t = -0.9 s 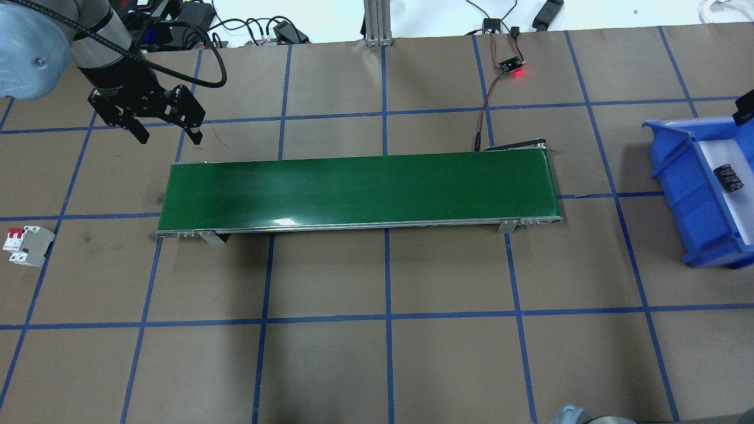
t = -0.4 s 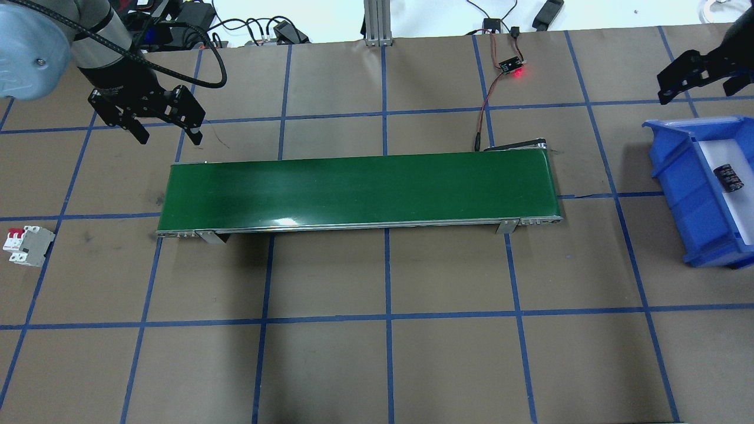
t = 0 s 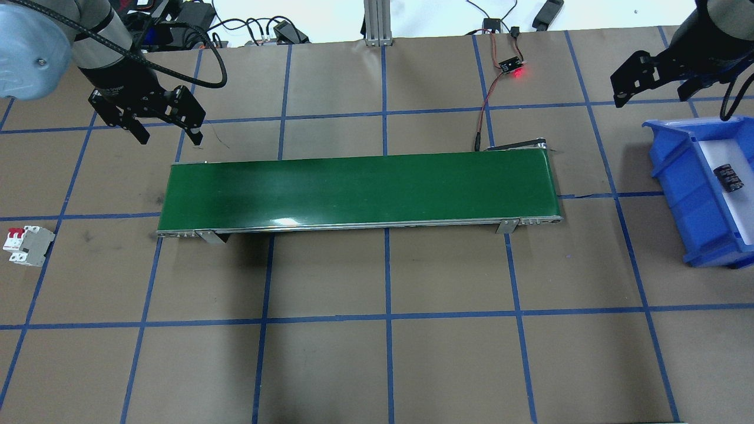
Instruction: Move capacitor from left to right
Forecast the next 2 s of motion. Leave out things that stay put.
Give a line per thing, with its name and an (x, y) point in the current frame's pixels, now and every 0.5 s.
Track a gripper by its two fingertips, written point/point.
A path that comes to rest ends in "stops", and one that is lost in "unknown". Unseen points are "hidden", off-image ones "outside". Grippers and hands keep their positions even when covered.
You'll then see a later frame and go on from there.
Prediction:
robot's right gripper: (621, 97)/(681, 90) (569, 105)/(628, 100) (523, 114)/(582, 111) stops

